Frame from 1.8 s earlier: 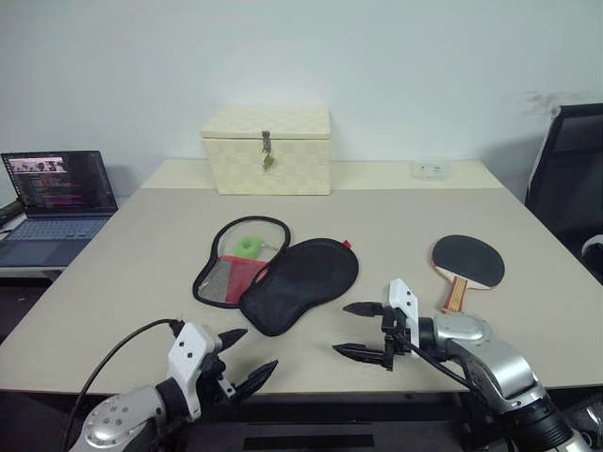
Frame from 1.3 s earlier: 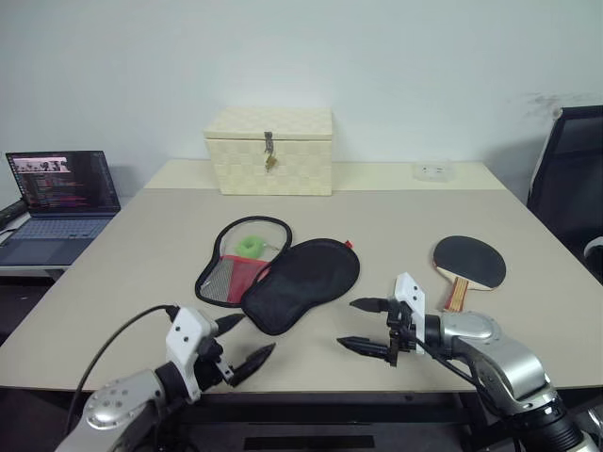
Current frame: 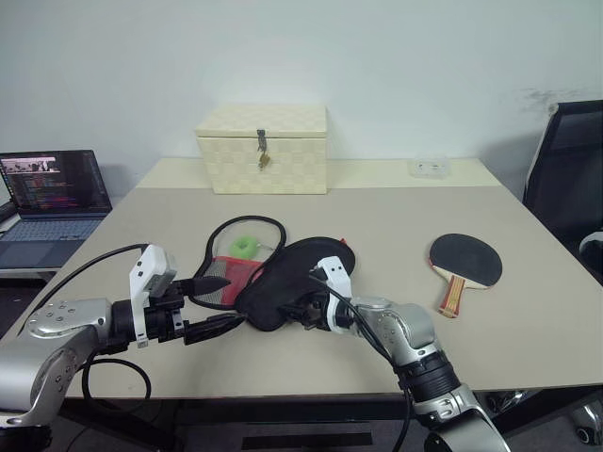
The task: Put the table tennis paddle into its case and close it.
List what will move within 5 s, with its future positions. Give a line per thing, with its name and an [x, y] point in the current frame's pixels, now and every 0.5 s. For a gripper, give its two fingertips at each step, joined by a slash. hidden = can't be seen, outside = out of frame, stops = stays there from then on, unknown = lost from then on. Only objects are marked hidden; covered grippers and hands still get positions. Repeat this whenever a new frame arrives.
table tennis paddle: [464, 266] [464, 266] [464, 266] [464, 266] [464, 266] [464, 265] [463, 264] [455, 261] [447, 259] [439, 257] [430, 255]
black and red paddle case: [273, 271] [273, 270] [298, 268] [324, 269] [332, 270] [331, 270] [330, 269] [326, 270] [321, 271] [316, 272] [310, 273]
green ring zipper pull: [244, 248] [244, 248] [260, 248] [281, 248] [289, 247] [289, 247] [287, 247] [287, 247] [287, 247] [286, 247] [281, 249]
left gripper: [232, 282]/[247, 316] [234, 280]/[251, 314] [244, 280]/[259, 315] [254, 280]/[267, 316] [263, 280]/[275, 316] [274, 275]/[284, 312] [285, 268]/[294, 305] [284, 268]/[293, 305] [282, 268]/[291, 305] [284, 269]/[292, 307] [290, 271]/[296, 310]
right gripper: [294, 298]/[277, 309] [297, 295]/[288, 301] [341, 286]/[337, 290] [378, 286]/[375, 290] [417, 261]/[401, 266] [444, 260]/[422, 266] [458, 282]/[438, 288] [457, 281]/[443, 285] [458, 280]/[448, 284] [457, 279]/[450, 283] [450, 276]/[443, 280]

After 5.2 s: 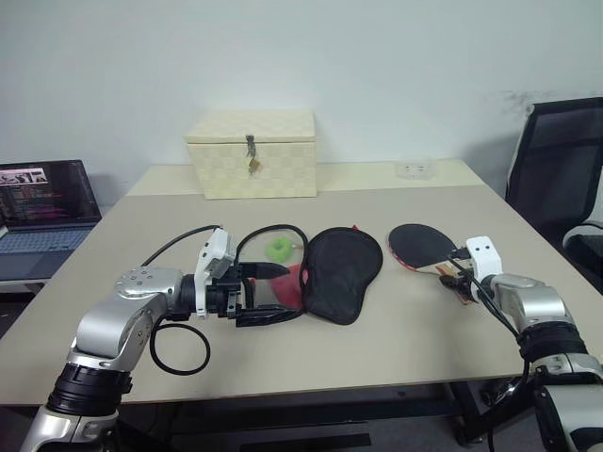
table tennis paddle: [427, 254] [432, 234] [363, 243] [352, 252] [349, 257] [350, 258] [350, 258] [349, 259] [349, 260] [348, 260] [344, 263]
left gripper: [290, 271]/[297, 311] [285, 272]/[292, 313] [267, 279]/[276, 317] [264, 280]/[274, 318] [264, 278]/[274, 316] [263, 281]/[273, 320] [263, 287]/[270, 327] stops
right gripper: [448, 275]/[440, 279] [449, 258]/[441, 263] [380, 272]/[372, 275] [370, 278]/[363, 282] [371, 268]/[351, 275] [379, 260]/[356, 287] [386, 296]/[372, 322] [371, 299]/[359, 328] [383, 288]/[371, 317] [367, 307]/[356, 338] [349, 307]/[335, 339]

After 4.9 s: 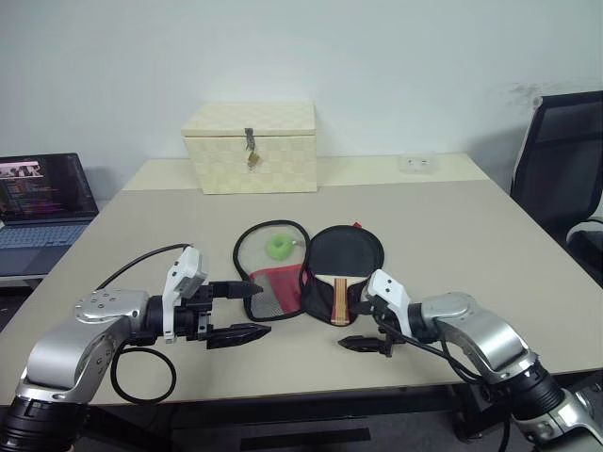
table tennis paddle: [344, 263] [343, 262] [345, 262] [347, 263] [350, 263] [360, 263] [356, 262] [354, 262] [353, 262] [344, 263] [343, 265]
black and red paddle case: [308, 271] [307, 269] [309, 270] [311, 270] [315, 270] [329, 267] [346, 270] [350, 271] [349, 271] [340, 271] [340, 272]
green ring zipper pull: [279, 247] [279, 247] [281, 246] [284, 246] [287, 246] [296, 244] [289, 245] [287, 246] [286, 246] [280, 248] [280, 248]
left gripper: [264, 289]/[272, 329] [264, 287]/[272, 327] [245, 283]/[248, 304] [227, 279]/[223, 282] [252, 273]/[250, 276] [286, 261]/[283, 265] [337, 253]/[335, 257] [315, 259]/[312, 262] [282, 264]/[279, 267] stops
right gripper: [351, 309]/[337, 342] [345, 298]/[328, 326] [357, 288]/[344, 320] [369, 279]/[361, 315] [368, 282]/[359, 319] [368, 274]/[358, 309] [393, 269]/[379, 301] [394, 274]/[374, 293] [385, 284]/[359, 291] [358, 282]/[343, 288] [351, 285]/[345, 289]

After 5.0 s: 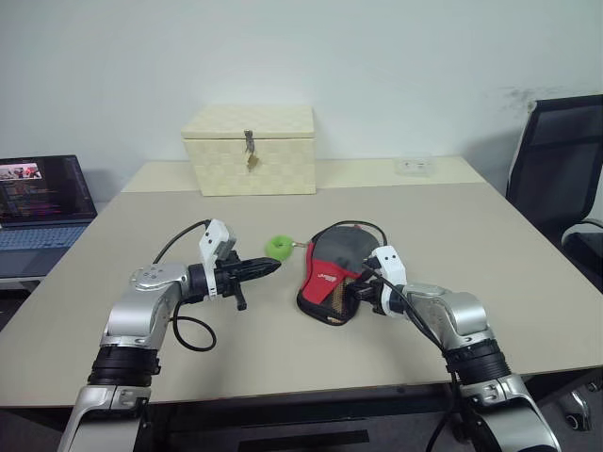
table tennis paddle: [343, 265] [328, 278] [319, 291] [326, 296] stops
black and red paddle case: [340, 272] [325, 286] [315, 301] [324, 312] [324, 314] [323, 315] [328, 314] stops
green ring zipper pull: [280, 248] [271, 251] [264, 256] [265, 260] [266, 261] [264, 261] [270, 259] [274, 258] [273, 259] [272, 257] [271, 244]
left gripper: [282, 263]/[279, 266] [285, 288]/[282, 291] [286, 307]/[284, 310] [287, 309]/[284, 313] [287, 309]/[285, 313] [277, 297]/[275, 301] [249, 269]/[265, 282] [251, 248]/[275, 268] [264, 242]/[282, 269] [270, 254]/[279, 266] [270, 247]/[276, 252]
right gripper: [351, 285]/[345, 289] [338, 299]/[332, 303] [331, 315]/[326, 319] [345, 322]/[340, 326] [347, 321]/[342, 328] [347, 289]/[337, 313] [324, 274]/[303, 298] [325, 286]/[303, 307] [325, 287]/[303, 309] [323, 286]/[302, 306] [319, 290]/[299, 310]

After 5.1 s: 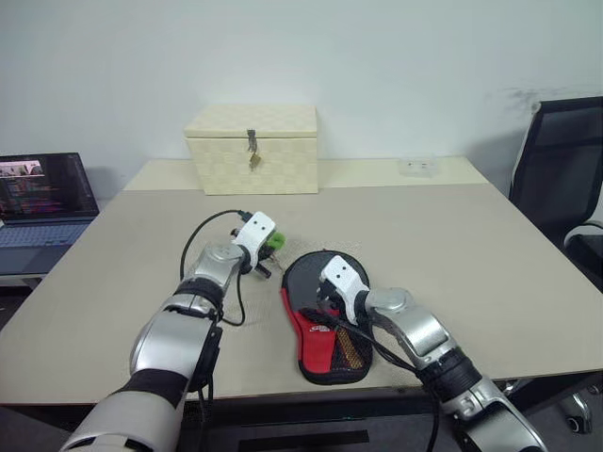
table tennis paddle: [329, 297] [331, 296] [336, 296] [337, 296] [335, 297] [331, 298] [331, 298] [337, 296] [334, 297] [338, 297] [342, 297]
green ring zipper pull: [270, 241] [302, 228] [351, 239] [379, 253] [383, 262] [385, 264] [388, 263] [393, 264] [390, 263] [397, 274] [404, 285]
left gripper: [269, 244]/[275, 249] [297, 232]/[302, 236] [346, 242]/[349, 246] [373, 255]/[376, 260] [378, 260]/[380, 267] [360, 250]/[383, 253] [301, 197]/[323, 214] [318, 266]/[332, 288] [327, 282]/[336, 307] [332, 286]/[339, 312] [336, 291]/[343, 318]
right gripper: [318, 291]/[298, 311] [324, 309]/[303, 330] [330, 317]/[309, 337] [330, 317]/[309, 336] [329, 316]/[308, 335] [324, 310]/[304, 329] [334, 261]/[307, 286] [388, 252]/[368, 279] [386, 259]/[381, 272] [397, 271]/[392, 281] [407, 282]/[403, 290]

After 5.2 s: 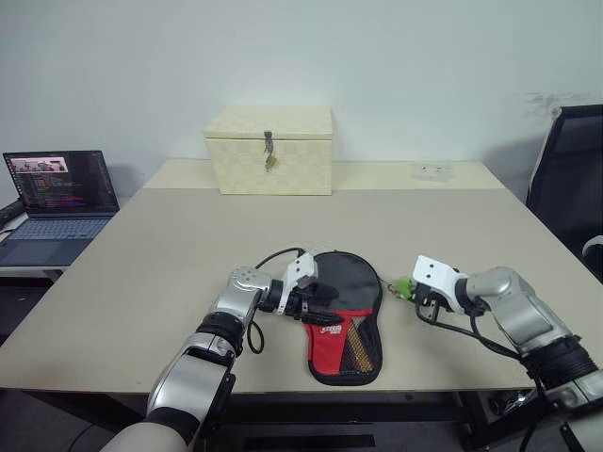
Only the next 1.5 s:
green ring zipper pull: [407, 289] [413, 306] [421, 332] [422, 395]
right gripper: [411, 287]/[408, 294] [416, 306]/[413, 313] [421, 334]/[418, 341] [420, 397]/[417, 406]

